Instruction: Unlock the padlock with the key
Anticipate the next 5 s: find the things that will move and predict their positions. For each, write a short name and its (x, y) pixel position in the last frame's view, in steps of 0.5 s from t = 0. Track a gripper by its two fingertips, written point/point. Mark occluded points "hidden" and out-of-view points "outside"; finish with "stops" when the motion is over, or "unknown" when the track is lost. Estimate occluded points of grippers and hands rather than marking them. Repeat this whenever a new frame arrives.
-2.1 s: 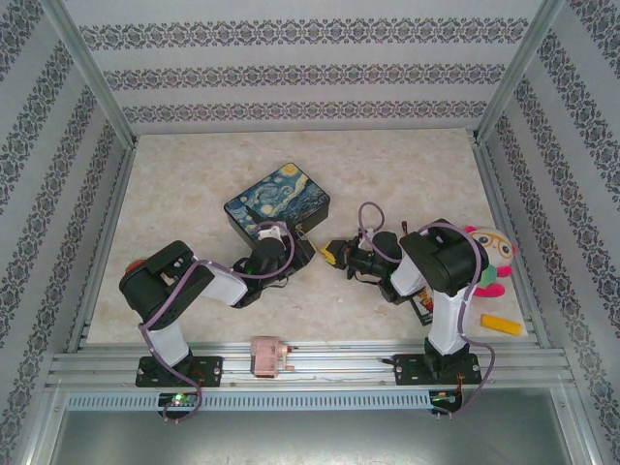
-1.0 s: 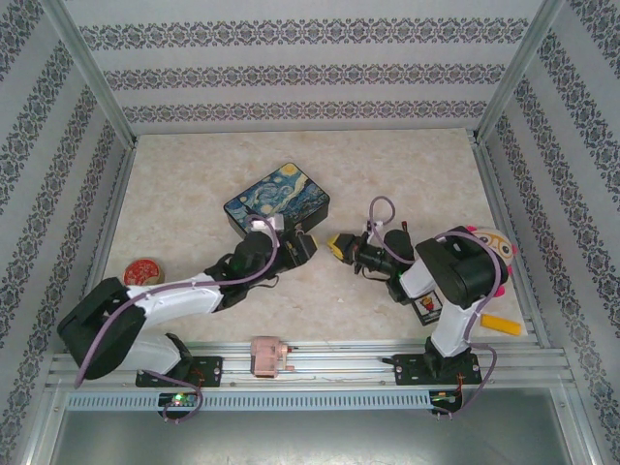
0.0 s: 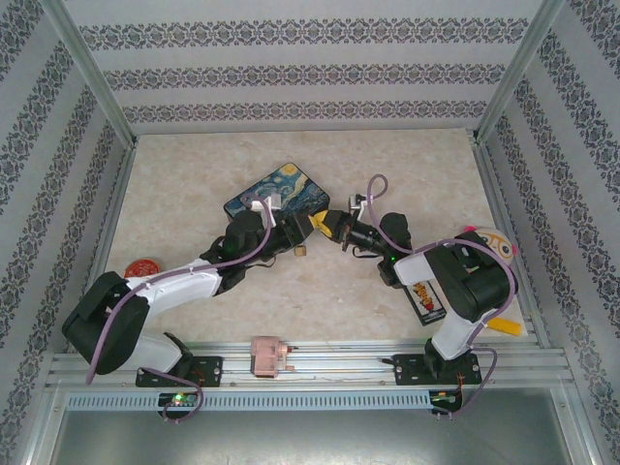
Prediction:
small key: (311, 219) (309, 219) (311, 220) (316, 224) (321, 228) stops
robot's left gripper: (308, 226)/(315, 222) (308, 224)/(311, 221) (311, 222)/(311, 222) (317, 207)/(317, 207) (319, 219)/(319, 219) stops
robot's right gripper: (315, 217)/(315, 217) (312, 219)/(312, 219) (313, 218)/(313, 218) (336, 215)/(335, 218) (337, 224)/(337, 224) (325, 228)/(325, 228) (321, 228)/(321, 228) (321, 227)/(321, 227) (323, 228)/(324, 228) stops

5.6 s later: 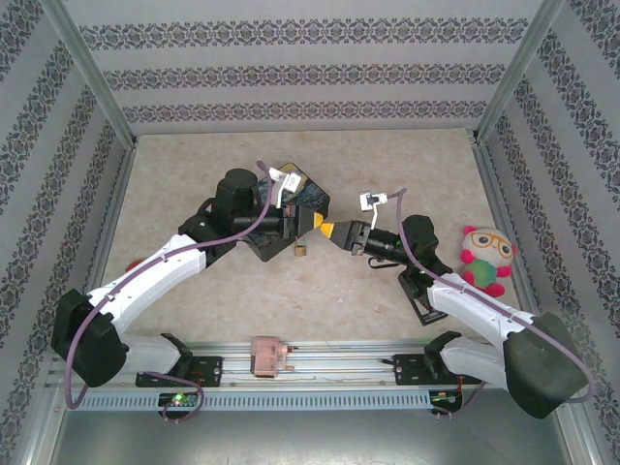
small key: (321, 228) (321, 227) (321, 226) (322, 226) (335, 229) (356, 235) (373, 242) (371, 246) (364, 247) (359, 247) (351, 249)
robot's left gripper: (322, 219)/(322, 219) (322, 220)/(322, 220) (322, 220)/(322, 220) (322, 219)/(322, 219) (305, 208)/(322, 212) (289, 226)/(321, 226) (296, 245)/(324, 241) (284, 252)/(311, 248) (282, 245)/(302, 242) stops
robot's right gripper: (321, 227)/(322, 227) (322, 226)/(323, 226) (324, 225)/(325, 225) (324, 224)/(324, 224) (333, 228)/(334, 228) (360, 239)/(361, 240) (380, 249)/(380, 249) (372, 252)/(372, 252) (371, 252)/(371, 252) (363, 251)/(363, 251) (356, 252)/(356, 252)

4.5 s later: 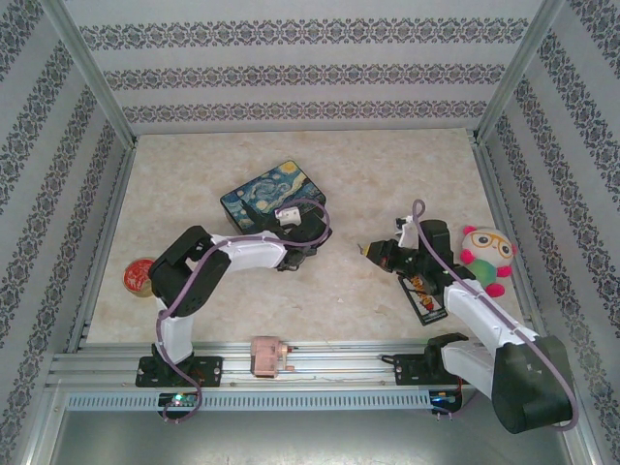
small key: (359, 247) (351, 249) (348, 248) (339, 260) (333, 264) (328, 263) (326, 261) (325, 260) (325, 258) stops
robot's left gripper: (285, 244)/(304, 240) (284, 243)/(301, 239) (289, 239)/(298, 238) (297, 247)/(305, 244) (308, 249)/(315, 245) (312, 248)/(319, 243) (315, 246)/(321, 242) stops
robot's right gripper: (364, 251)/(364, 251) (356, 253)/(356, 253) (353, 251)/(353, 251) (342, 268)/(342, 268) (337, 268)/(337, 268) (332, 266)/(332, 266) (329, 267)/(330, 267) (329, 263)/(329, 263) (328, 262)/(328, 262) (331, 256)/(331, 256) (330, 256)/(330, 256)

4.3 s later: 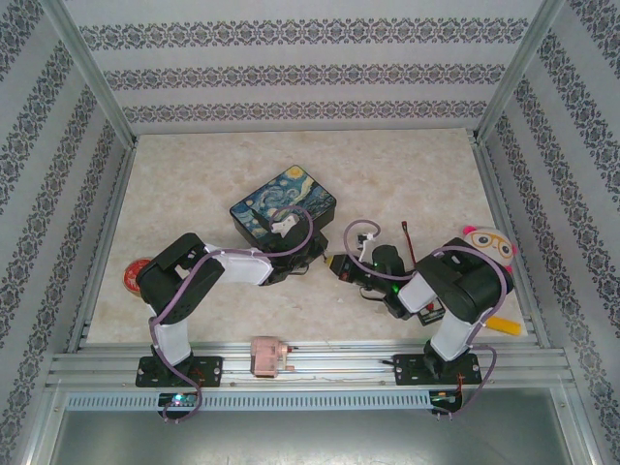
robot's right gripper: (329, 259)/(329, 259) (330, 256)/(331, 256) (328, 254)/(328, 254) (325, 251)/(325, 251) (324, 251)/(326, 252) (325, 251)/(329, 254) (328, 255)/(333, 256) (325, 261)/(330, 262) (323, 259)/(324, 259) (321, 253)/(321, 253) (319, 251)/(320, 251)

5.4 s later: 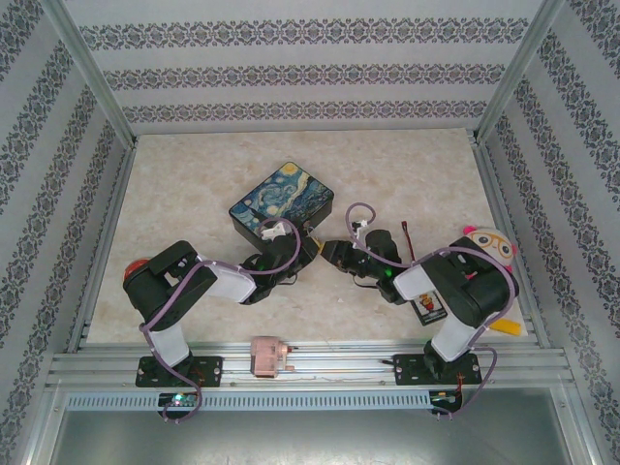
robot's left gripper: (314, 244)/(315, 243) (311, 246)/(312, 245) (309, 249)/(310, 248) (310, 251)/(311, 249) (309, 249)/(310, 248) (310, 245)/(311, 244) (303, 248)/(315, 237) (291, 246)/(315, 229) (278, 244)/(302, 227) (269, 244)/(294, 227) (264, 246)/(291, 231)
robot's right gripper: (319, 248)/(322, 251) (319, 256)/(326, 255) (315, 267)/(323, 262) (313, 263)/(321, 257) (314, 256)/(314, 256) (312, 254)/(312, 254) (315, 248)/(316, 248) (317, 247)/(318, 247) (317, 249)/(318, 249) (316, 250)/(318, 251) (315, 254)/(320, 254)

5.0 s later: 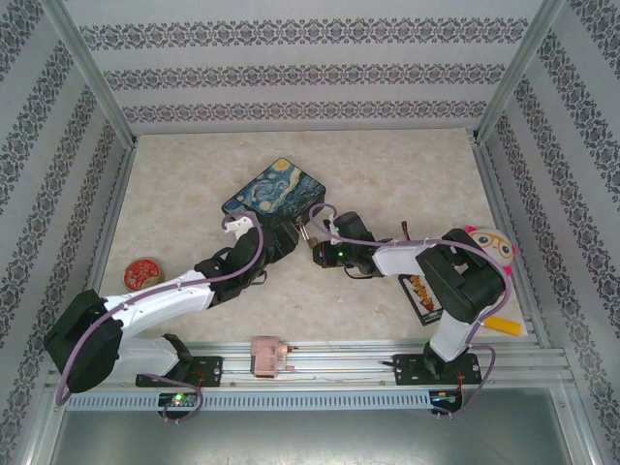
Starry Night tin box: (274, 204) (274, 204) (274, 204) (274, 204) (274, 204) (276, 206) (282, 212) (289, 219) stops
brass padlock: (309, 237) (310, 236) (309, 236) (308, 235) (308, 234) (308, 236) (310, 247) (312, 258) (314, 259) (314, 256) (313, 253)
robot's left gripper: (264, 246)/(291, 231) (264, 247)/(291, 232) (263, 246)/(292, 232) (262, 247)/(290, 233) (262, 248)/(291, 234) (261, 249)/(290, 235) (256, 246)/(286, 234) (247, 234)/(282, 227) (244, 242)/(279, 237) stops
robot's right gripper: (315, 254)/(320, 254) (315, 254)/(324, 253) (316, 243)/(328, 240) (312, 245)/(324, 241) (314, 242)/(323, 239) (314, 244)/(320, 242) (317, 262)/(323, 260) (318, 271)/(325, 270) (318, 270)/(324, 270) (317, 269)/(322, 269) (314, 265)/(320, 267)

